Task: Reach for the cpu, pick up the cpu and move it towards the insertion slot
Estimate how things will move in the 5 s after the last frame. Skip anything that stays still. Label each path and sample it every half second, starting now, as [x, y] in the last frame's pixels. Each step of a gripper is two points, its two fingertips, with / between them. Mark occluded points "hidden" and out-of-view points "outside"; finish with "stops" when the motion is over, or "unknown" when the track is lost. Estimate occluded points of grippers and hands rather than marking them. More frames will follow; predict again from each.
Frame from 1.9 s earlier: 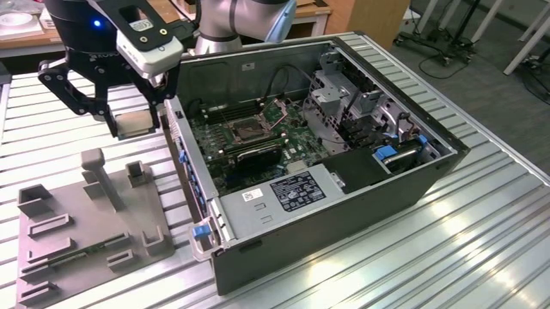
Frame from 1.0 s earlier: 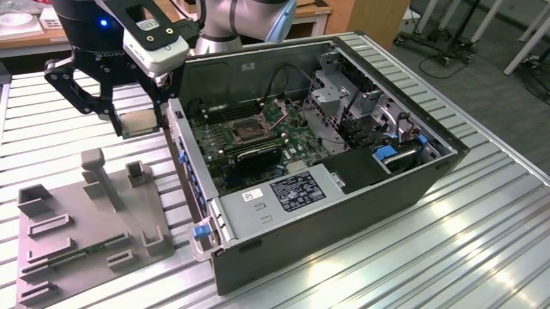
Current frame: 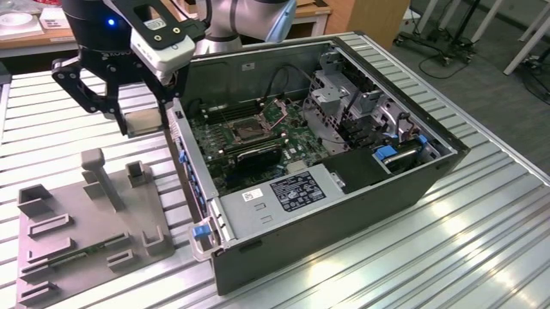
silver square CPU: [144, 122] [148, 121] [152, 121] [157, 120] [165, 119] [175, 116] [189, 114] [204, 111] [218, 108] [228, 105] [238, 102]
gripper: [243, 160]/[212, 163] [246, 159]/[216, 163] [250, 159]/[220, 162] [254, 159]/[224, 162] [259, 158]/[230, 161] [268, 157]/[240, 161] [281, 156]/[253, 160] [294, 154]/[267, 157] [306, 152]/[279, 155] [315, 150]/[289, 153] [323, 148]/[298, 151]

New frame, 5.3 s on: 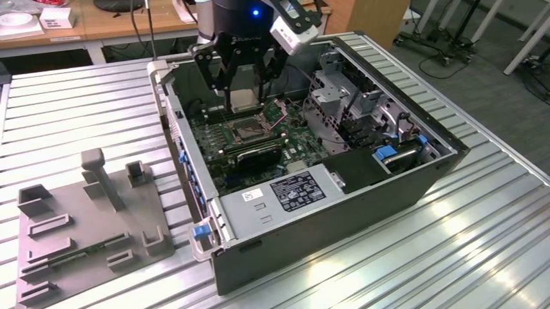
silver square CPU: [243, 100] [244, 100] [245, 99] [247, 98] [248, 98] [251, 96] [251, 94] [251, 93] [250, 90] [250, 88] [250, 85]
gripper: [327, 147]/[301, 150] [331, 145]/[306, 148] [331, 145]/[306, 148] [331, 145]/[306, 148] [331, 145]/[306, 148] [334, 143]/[309, 146] [334, 141]/[310, 144] [333, 138]/[309, 141] [330, 133]/[307, 136] [331, 131]/[308, 134] [332, 129]/[309, 131]

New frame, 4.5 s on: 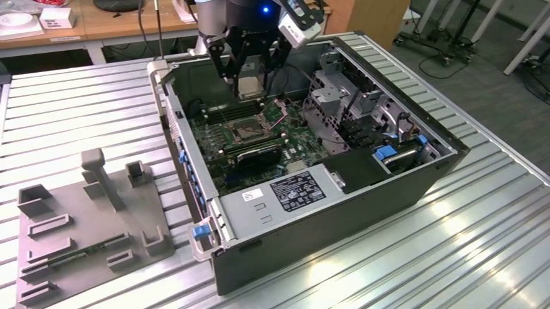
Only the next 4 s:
silver square CPU: [250, 88] [250, 85] [250, 82] [250, 79] [251, 77] [251, 74] stops
gripper: [331, 131]/[308, 134] [332, 129]/[309, 131] [332, 126]/[310, 128] [332, 123]/[310, 125] [332, 119]/[310, 122] [332, 117]/[311, 119] [332, 115]/[311, 117] stops

